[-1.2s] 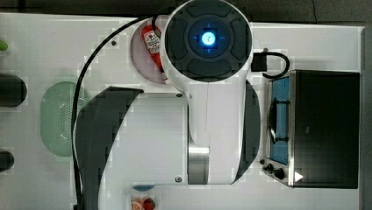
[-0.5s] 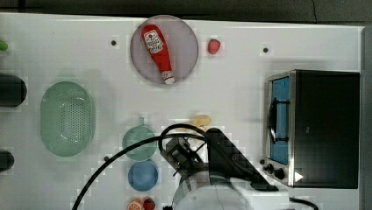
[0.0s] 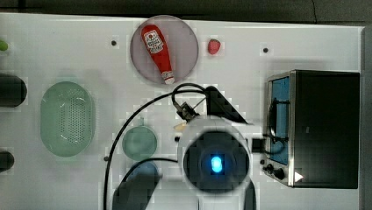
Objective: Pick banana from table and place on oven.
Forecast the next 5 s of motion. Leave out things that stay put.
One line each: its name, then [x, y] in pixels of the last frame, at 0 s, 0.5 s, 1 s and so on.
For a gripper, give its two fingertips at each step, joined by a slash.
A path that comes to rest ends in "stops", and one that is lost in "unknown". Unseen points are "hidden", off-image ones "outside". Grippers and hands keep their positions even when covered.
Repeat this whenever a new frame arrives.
peeled yellow banana: [194, 126] [194, 126] [194, 126] [194, 126] hidden hidden hidden hidden [230, 104] [327, 114] hidden
gripper: [215, 143]/[191, 116] [207, 139]/[189, 118] [206, 137]/[189, 118] [205, 139]/[189, 121] [197, 134]/[188, 125] [196, 128]/[190, 121] [202, 118]/[193, 108] [217, 124]/[206, 110] [255, 117]/[246, 103] [304, 124]/[294, 112] [348, 144]/[338, 134]

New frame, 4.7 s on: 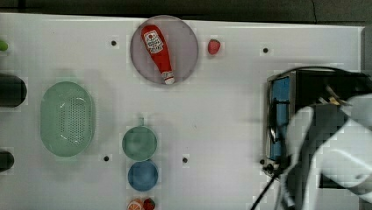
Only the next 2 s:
peeled yellow banana: [327, 114] hidden hidden [321, 126] hidden
gripper: [331, 126]/[321, 116] [345, 149]/[334, 139] [348, 137]/[323, 117] [350, 128]/[321, 108] [299, 134]/[267, 103]

